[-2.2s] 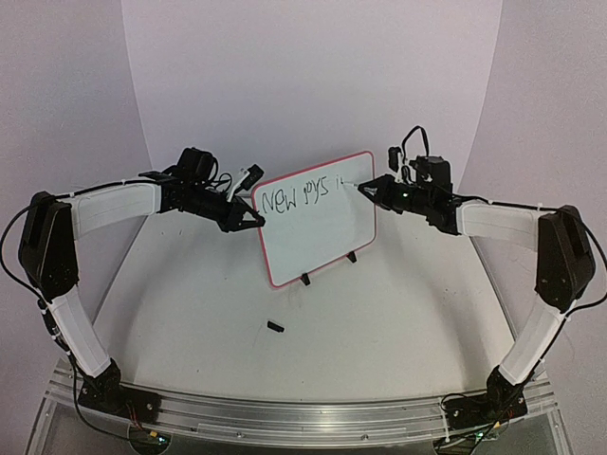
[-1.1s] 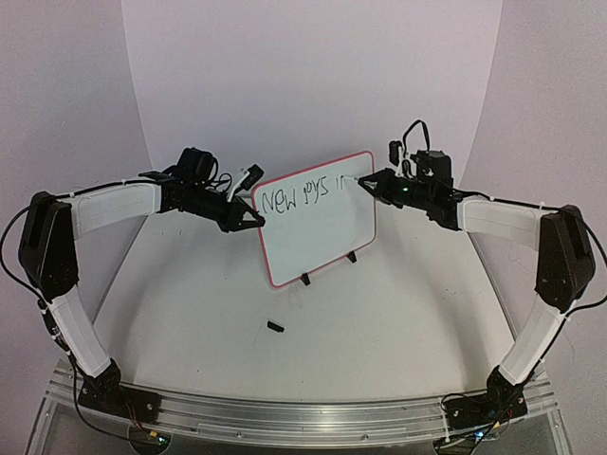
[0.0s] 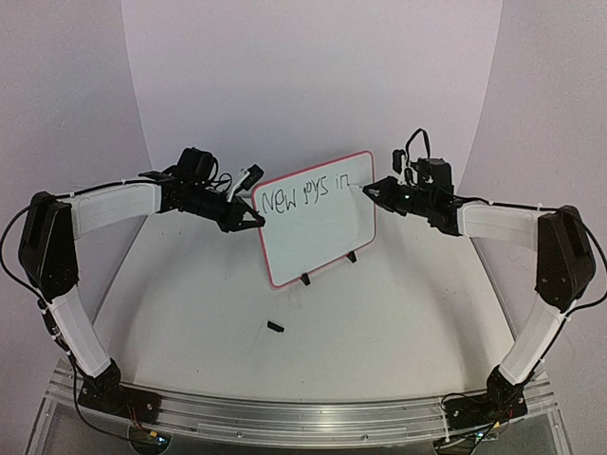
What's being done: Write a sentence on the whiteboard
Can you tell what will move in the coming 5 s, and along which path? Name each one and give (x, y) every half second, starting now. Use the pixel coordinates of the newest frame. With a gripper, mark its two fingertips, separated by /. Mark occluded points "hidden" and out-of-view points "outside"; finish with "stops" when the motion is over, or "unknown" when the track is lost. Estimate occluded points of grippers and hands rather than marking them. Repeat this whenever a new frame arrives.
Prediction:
white marker pen: (363, 189) (372, 184) (374, 187) (373, 188) (372, 186) (372, 184) (375, 182) (371, 182) (373, 180) (376, 176) (377, 167)
right gripper: (363, 187)/(362, 191) (372, 182)/(371, 187) (374, 185)/(373, 189) (373, 186)/(372, 190) (372, 184)/(372, 188) (372, 182)/(371, 187) (375, 180)/(374, 185) (371, 180)/(370, 185) (372, 178)/(371, 183) (376, 174)/(375, 178) (377, 166)/(376, 170)

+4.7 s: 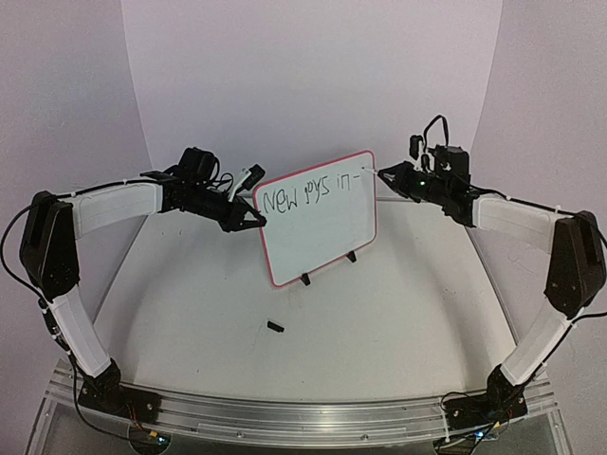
white marker pen: (378, 173) (375, 169) (372, 178) (373, 185) (374, 186) (378, 184) (380, 166) (376, 174) (376, 185) (377, 186) (377, 178)
right gripper: (378, 171)/(377, 175) (375, 168)/(374, 172) (372, 176)/(371, 181) (373, 183)/(372, 188) (374, 185)/(373, 189) (379, 182)/(378, 187) (380, 164)/(379, 169) (376, 172)/(375, 177) (376, 183)/(375, 188) (377, 184)/(376, 189) (377, 176)/(376, 181)

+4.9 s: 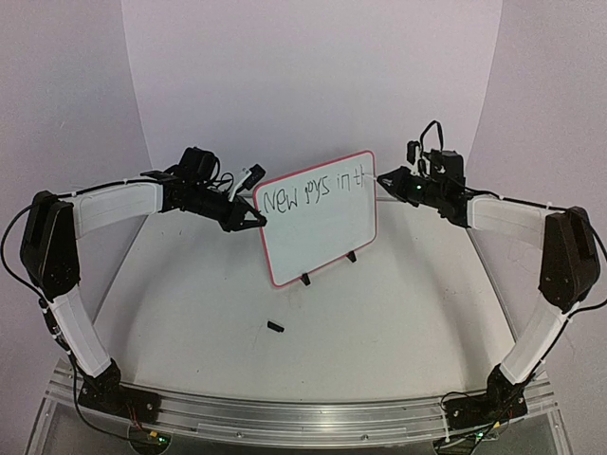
white marker pen: (377, 178) (376, 177) (377, 177) (378, 176) (378, 185) (380, 191) (381, 185) (381, 182) (385, 172) (382, 175) (380, 182)
right gripper: (377, 176)/(377, 181) (376, 176)/(375, 180) (376, 175)/(375, 180) (378, 174)/(377, 179) (378, 183)/(377, 188) (380, 189)/(379, 194) (382, 183)/(381, 188) (382, 180)/(381, 184) (385, 170)/(384, 175) (382, 173)/(381, 178) (380, 180)/(379, 184)

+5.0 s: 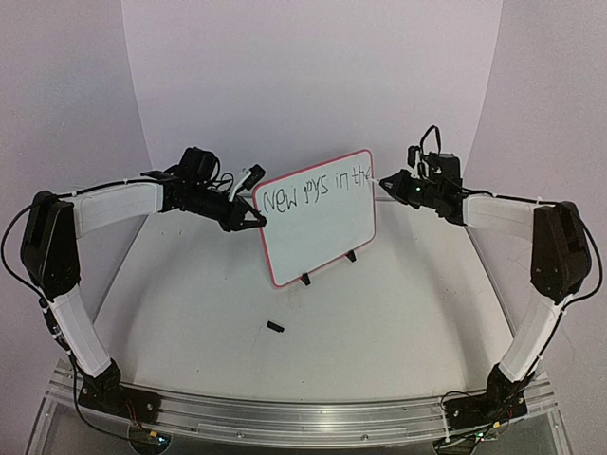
white marker pen: (380, 182) (381, 183) (392, 176) (403, 170) (377, 193) (322, 242) (299, 243) (296, 243) (294, 244) (294, 245) (295, 238)
right gripper: (380, 180)/(379, 185) (381, 181)/(380, 186) (392, 174)/(391, 179) (402, 168)/(401, 172) (376, 191)/(376, 196) (321, 240)/(321, 245) (297, 241)/(297, 246) (294, 241)/(294, 246) (292, 243)/(292, 247) (292, 243)/(292, 248) (293, 236)/(293, 240)

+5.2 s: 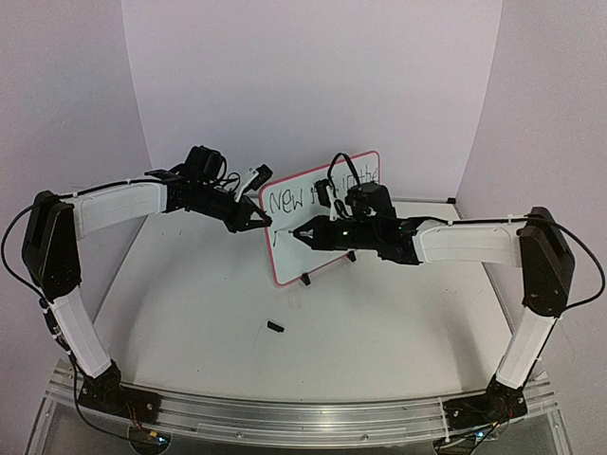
white marker pen: (295, 232) (300, 240) (300, 239) (298, 237) (302, 236) (307, 238) (312, 236) (317, 228) (317, 228) (315, 231) (313, 234)
right gripper: (293, 230)/(293, 235) (298, 238)/(298, 243) (299, 237)/(299, 242) (297, 235)/(296, 240) (300, 234)/(300, 238) (305, 236)/(305, 241) (311, 234)/(310, 239) (316, 225)/(315, 230) (315, 225)/(314, 230) (313, 229)/(312, 234) (312, 232)/(311, 237)

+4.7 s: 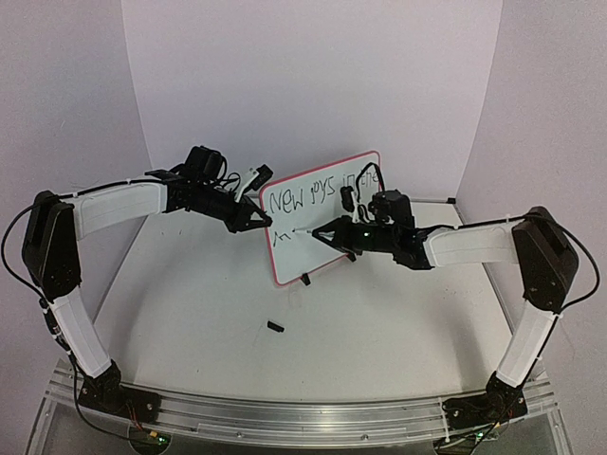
white marker pen: (314, 232) (313, 235) (315, 238) (315, 235) (316, 229) (316, 231) (317, 234) (317, 237) (323, 231) (329, 218) (323, 214)
right gripper: (312, 230)/(311, 235) (311, 233)/(311, 238) (313, 236)/(313, 240) (313, 232)/(313, 237) (314, 227)/(314, 232) (315, 229)/(314, 234) (316, 232)/(315, 237) (315, 235)/(315, 240) (322, 229)/(322, 234) (328, 216)/(327, 220) (322, 212)/(322, 217)

